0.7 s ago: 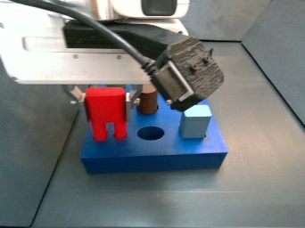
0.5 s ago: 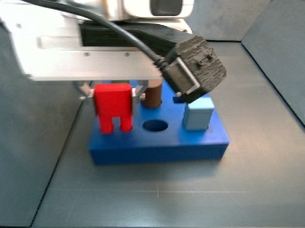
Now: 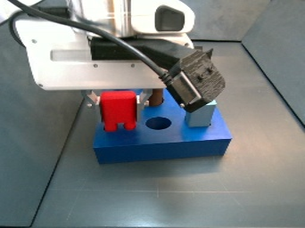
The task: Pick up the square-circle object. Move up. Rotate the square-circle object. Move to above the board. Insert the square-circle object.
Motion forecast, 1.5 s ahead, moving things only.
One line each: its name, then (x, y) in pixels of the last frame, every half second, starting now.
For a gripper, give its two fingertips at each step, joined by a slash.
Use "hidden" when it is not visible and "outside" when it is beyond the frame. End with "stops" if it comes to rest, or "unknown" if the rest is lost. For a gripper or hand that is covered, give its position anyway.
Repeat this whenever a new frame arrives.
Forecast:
red square-circle peg: (119, 115) (117, 121) (113, 124) (111, 126)
blue board with holes: (159, 114) (157, 117) (154, 118) (152, 119)
light blue rectangular block: (200, 115) (198, 118) (195, 119) (193, 119)
brown cylinder peg: (153, 95) (151, 98) (147, 98) (145, 99)
gripper: (132, 119)/(110, 120) (130, 127)/(108, 128) (125, 131)/(103, 133) (122, 132)/(99, 133)

